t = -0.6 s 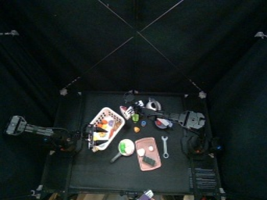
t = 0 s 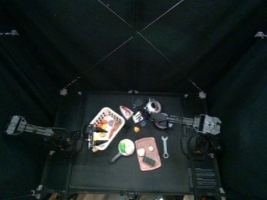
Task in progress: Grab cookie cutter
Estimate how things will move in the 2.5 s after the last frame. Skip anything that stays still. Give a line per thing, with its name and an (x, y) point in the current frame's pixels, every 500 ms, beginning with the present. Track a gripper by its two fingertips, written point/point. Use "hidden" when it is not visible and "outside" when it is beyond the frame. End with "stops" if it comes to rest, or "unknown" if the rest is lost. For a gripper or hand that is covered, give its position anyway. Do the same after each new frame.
robot's right gripper: (134, 115)/(139, 112) (139, 116)/(145, 113) (139, 118)/(145, 115) (139, 116)/(146, 112) stops

